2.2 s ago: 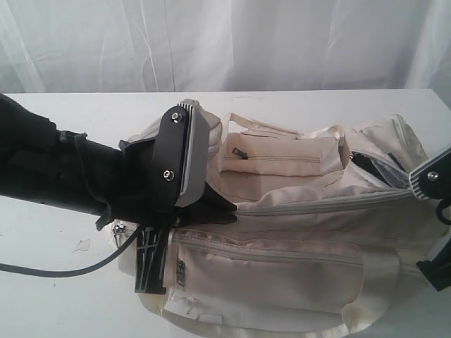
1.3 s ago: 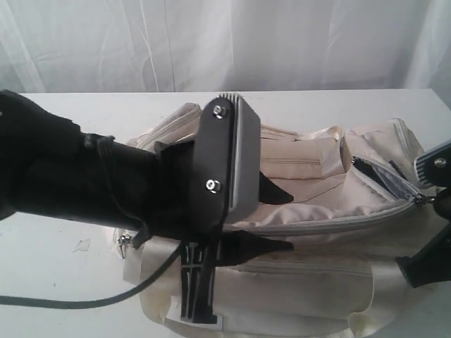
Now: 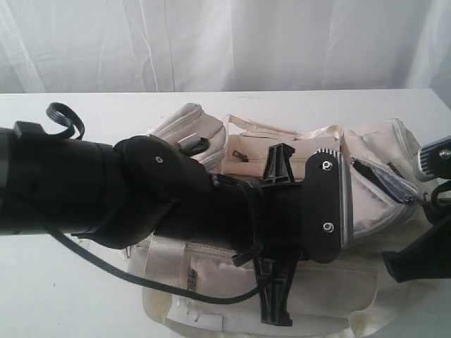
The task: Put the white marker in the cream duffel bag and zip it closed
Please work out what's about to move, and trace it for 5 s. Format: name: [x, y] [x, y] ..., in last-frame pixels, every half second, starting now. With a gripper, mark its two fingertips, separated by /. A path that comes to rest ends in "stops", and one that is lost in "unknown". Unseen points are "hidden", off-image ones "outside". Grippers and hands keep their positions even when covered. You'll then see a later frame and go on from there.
robot's left gripper: [288, 150]/[290, 159] [293, 139]/[296, 148] [293, 137]/[297, 146] [297, 142]/[300, 151] stops
robot's right gripper: [425, 211]/[426, 211] [449, 168]/[450, 167] [449, 152]/[450, 151] [375, 187]/[377, 187] [421, 170]/[422, 169] [408, 224]/[409, 223] [448, 156]/[449, 156] [417, 145]/[419, 145] [416, 142]/[418, 142] [433, 139]/[434, 138] [430, 141]/[432, 141]

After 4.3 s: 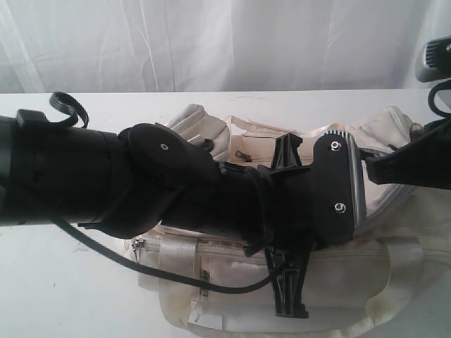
robot's left gripper: [298, 142]/[301, 151] [298, 142]/[301, 150] [298, 142]/[301, 150] [297, 141]/[300, 150] [297, 141]/[300, 150] [297, 141]/[300, 150] [297, 140]/[300, 149] [297, 140]/[300, 149] [304, 149]/[307, 157] [335, 105]/[344, 120] [296, 124]/[328, 162]
robot's right gripper: [413, 139]/[414, 139] [426, 142]/[427, 142] [417, 141]/[419, 141] [419, 134]/[420, 134] [419, 133]/[420, 133] [418, 131]/[419, 131] [417, 130]/[419, 130] [417, 130]/[419, 129] [417, 130]/[418, 129] [419, 120]/[420, 120] [419, 120]/[420, 120]

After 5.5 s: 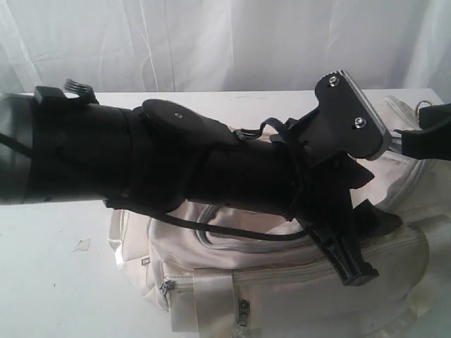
cream duffel bag: [289, 226] [289, 225] [288, 225] [287, 227] [286, 227] [286, 229] [285, 230] [280, 230] [273, 230] [259, 228] [256, 226]
robot's left gripper: [306, 102]/[342, 138] [320, 119]/[349, 143] [333, 130]/[339, 134] [328, 156]/[334, 161] [328, 157]/[334, 163] [331, 159]/[336, 165] [335, 171]/[340, 177] [333, 170]/[339, 176] [294, 182]/[299, 188] [270, 156]/[294, 183] [277, 103]/[321, 123]
robot's right gripper: [419, 118]/[421, 118] [419, 117]/[421, 117] [408, 113]/[410, 113] [383, 108]/[385, 108] [382, 101]/[383, 101] [391, 107]/[392, 107] [380, 131]/[381, 130] [389, 135]/[390, 135] [383, 138]/[384, 138] [333, 121]/[334, 121] [324, 118]/[325, 118]

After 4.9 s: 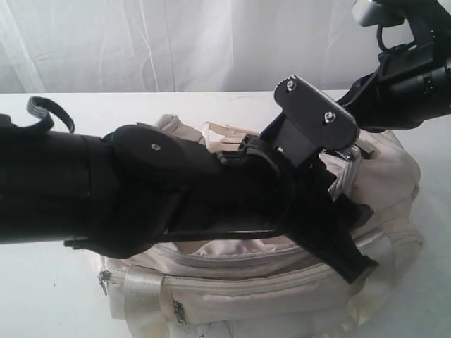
cream duffel bag: [256, 227] [256, 224] [256, 226] [245, 226] [241, 227] [240, 230] [240, 232] [240, 232] [240, 233] [237, 222] [235, 213]
robot's left gripper: [274, 108]/[317, 132] [290, 108]/[298, 111] [304, 121]/[313, 125] [273, 154]/[280, 159] [262, 157]/[270, 162] [263, 166]/[271, 171] [260, 175]/[268, 180] [257, 168]/[265, 173] [260, 169]/[267, 175] [255, 132]/[262, 137] [276, 98]/[287, 106]
robot's right gripper: [324, 118]/[325, 118] [334, 112]/[335, 111] [331, 120]/[332, 120] [322, 129]/[323, 128] [312, 117]/[313, 117] [314, 104]/[315, 104] [328, 101]/[329, 100] [339, 100]/[339, 100] [315, 95]/[333, 89] [326, 54]/[348, 46] [339, 68]/[364, 59]

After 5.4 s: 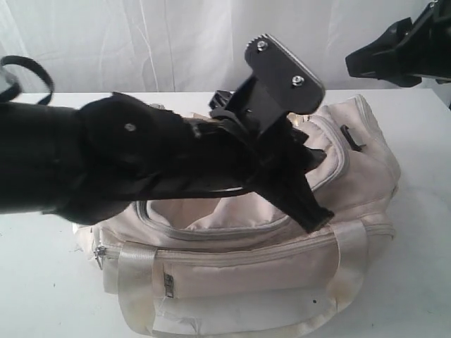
robot's left gripper: [248, 59]/[275, 74] [151, 85]/[164, 92] [78, 117]/[83, 119] [54, 124]/[58, 125] [54, 124]/[58, 125] [54, 124]/[58, 125] [54, 124]/[58, 125] [54, 124]/[58, 125] [54, 124]/[58, 125] [52, 123]/[57, 124] outside
robot's right gripper: [346, 65]/[373, 55] [357, 91]/[358, 91] [364, 140]/[364, 140] [373, 181]/[373, 181] [372, 184]/[372, 184] [372, 184]/[372, 184] [434, 192]/[434, 192] outside outside stops

